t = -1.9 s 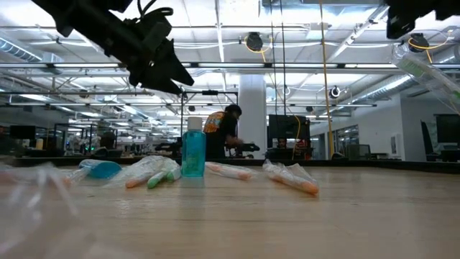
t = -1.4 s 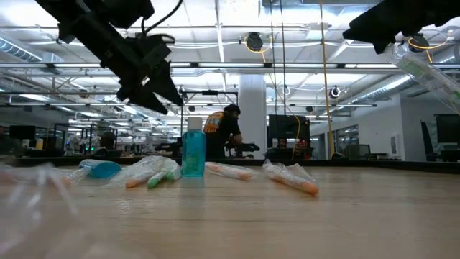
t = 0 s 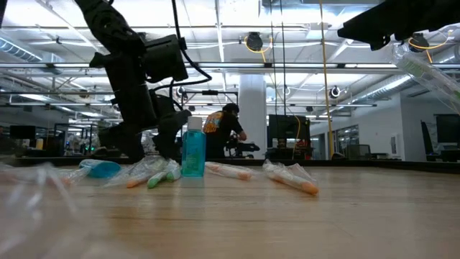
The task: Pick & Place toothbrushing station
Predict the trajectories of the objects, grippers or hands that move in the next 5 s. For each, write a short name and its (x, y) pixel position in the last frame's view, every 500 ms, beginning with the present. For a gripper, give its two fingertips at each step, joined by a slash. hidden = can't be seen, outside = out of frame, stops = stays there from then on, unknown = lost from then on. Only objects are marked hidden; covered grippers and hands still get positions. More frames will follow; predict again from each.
blue mouthwash bottle: (100, 169) (100, 169) (36, 166) (30, 165) stops
wrapped green toothbrush: (131, 171) (131, 171) (101, 169) (185, 86) (236, 38) (257, 30) (263, 26) (263, 26) (269, 32) (318, 26) hidden
robot's left gripper: (133, 178)/(158, 178) (128, 177)/(141, 178) (139, 165)/(140, 166) (195, 67)/(195, 67) (245, 2)/(245, 2) outside outside outside outside outside (235, 29)/(239, 22)
robot's right gripper: (341, 33)/(337, 39) (341, 33)/(337, 39) (341, 33)/(337, 39) (340, 28)/(336, 35) (321, 8)/(318, 16) (294, 1)/(292, 17) outside/(262, 14) outside/(260, 5) (269, 0)/(268, 1) outside outside

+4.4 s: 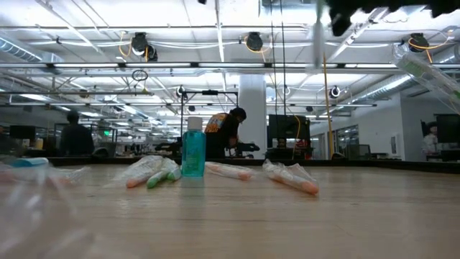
wrapped green toothbrush: (318, 26) hidden hidden hidden (454, 55) stops
robot's left gripper: outside (237, 21)/(241, 14) (233, 37)/(237, 30) (233, 37)/(237, 30) (234, 35)/(238, 28) (234, 34)/(238, 27) (234, 33)/(239, 26) (231, 37)/(236, 31) (207, 55)/(211, 47) (182, 124)/(189, 118) (181, 164)/(191, 159)
robot's right gripper: outside outside (430, 46)/(428, 47) (446, 84)/(444, 85) outside/(459, 83) outside/(450, 79) (458, 31)/(428, 53) outside outside outside outside

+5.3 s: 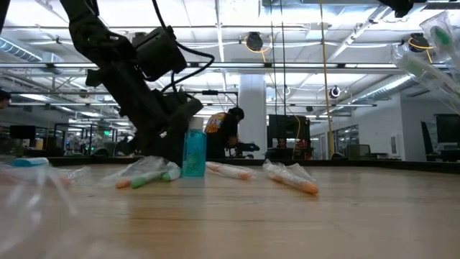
blue mouthwash bottle: (195, 148) (194, 160) (192, 168) stops
wrapped green toothbrush: (171, 173) (154, 171) (133, 156) (161, 84) (212, 37) (261, 28) (284, 24) (291, 23) (305, 18) hidden hidden
wrapped green toothbrush: (152, 176) (135, 175) (61, 174) (19, 173) stops
wrapped orange toothbrush: (137, 174) (117, 175) (50, 177) (12, 178) stops
wrapped orange toothbrush: (37, 177) (37, 177) (20, 179) (8, 180) stops
robot's left gripper: (176, 176)/(186, 172) (160, 180)/(171, 179) (168, 173)/(169, 172) (208, 73)/(209, 72) outside outside outside outside outside outside (223, 22)/(230, 11)
robot's right gripper: outside outside outside outside outside outside/(293, 11) outside/(294, 7) (296, 0)/(296, 1) outside outside outside

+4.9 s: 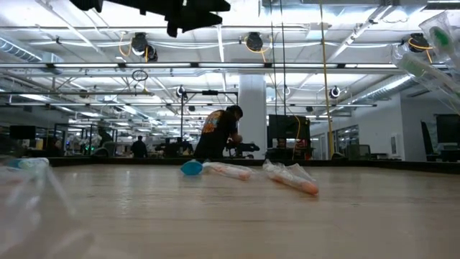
blue mouthwash bottle: (29, 165) (29, 165) (29, 165) (29, 165) (29, 165) (29, 165) (29, 165) (29, 165) (29, 165) (29, 165) (45, 165)
wrapped green toothbrush: (18, 173) (18, 173) (18, 173) (18, 173) (18, 173) (18, 173) (18, 173) (18, 173) (18, 173) (18, 173) (96, 168)
wrapped orange toothbrush: (11, 178) (11, 178) (11, 178) (11, 178) (11, 178) (11, 178) (11, 178) (11, 178) (11, 178) (11, 178) (97, 171)
wrapped orange toothbrush: (7, 180) (7, 180) (7, 180) (7, 180) (7, 180) (7, 180) (7, 180) (7, 180) (7, 180) (7, 180) (62, 172)
robot's left gripper: (223, 21)/(230, 9) (223, 21)/(230, 9) (223, 21)/(230, 8) (223, 21)/(230, 8) (223, 21)/(230, 8) (222, 26)/(230, 13) (214, 27)/(220, 15) (94, 109)/(109, 102) outside outside (54, 141)/(73, 151)
robot's right gripper: outside (459, 9)/(457, 10) outside/(459, 56) outside outside/(448, 56) (453, 8)/(429, 28) outside outside outside stops

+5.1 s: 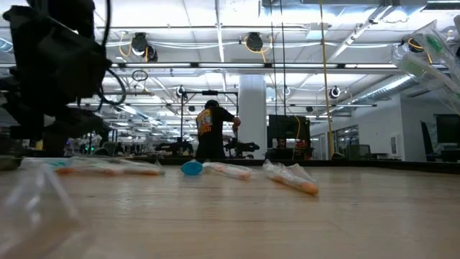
blue mouthwash bottle: (49, 165) (49, 165) (43, 165) (42, 165) (42, 165) (42, 165) (42, 165) (42, 165) (42, 165) (65, 164) (105, 164)
wrapped green toothbrush: (115, 167) (115, 167) (116, 168) (116, 168) (113, 166) (108, 164) (111, 164) (111, 164) (111, 164) (114, 164) (136, 164)
wrapped orange toothbrush: (119, 170) (119, 170) (117, 169) (116, 169) (126, 167) (138, 165) (138, 165) (138, 165) (138, 165) (142, 165) (156, 164)
wrapped orange toothbrush: (75, 170) (75, 170) (74, 170) (74, 170) (76, 169) (78, 167) (79, 168) (79, 168) (79, 168) (81, 167) (84, 167)
robot's left gripper: (41, 138)/(61, 149) (49, 144)/(69, 156) (44, 157)/(61, 171) (30, 139)/(49, 152) (18, 144)/(34, 163) (26, 139)/(44, 156) (77, 138)/(91, 145) (31, 110)/(31, 111) (30, 140)/(30, 141) (26, 161)/(26, 162) (85, 170)/(86, 170)

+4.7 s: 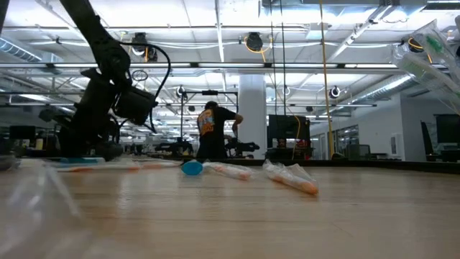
blue mouthwash bottle: (192, 168) (192, 168) (192, 168) (192, 168) (192, 168) (192, 168) (199, 168) (208, 168) (218, 168) (224, 168) (224, 168)
blue mouthwash bottle: (80, 163) (122, 164) (139, 165) stops
wrapped green toothbrush: (116, 164) (149, 164) (162, 164) (162, 164) (162, 164) (164, 165) (188, 165) (196, 166) (203, 166) (207, 166) (207, 166)
wrapped orange toothbrush: (145, 165) (164, 164) (171, 163) (171, 163) (171, 163) (178, 164) (208, 161) (213, 162) (217, 163) stops
wrapped orange toothbrush: (229, 170) (229, 170) (229, 170) (229, 170) (229, 170) (229, 170) (233, 170) (236, 170) (240, 171) (243, 171) (245, 171)
robot's left gripper: (61, 168)/(62, 168) (107, 167)/(108, 167) (163, 114)/(164, 114) (166, 113)/(172, 112) (160, 155)/(171, 157) (161, 169)/(173, 169) (186, 165)/(199, 161) (157, 156)/(169, 154) (157, 171)/(171, 171) (228, 143)/(241, 134) (204, 142)/(203, 145)

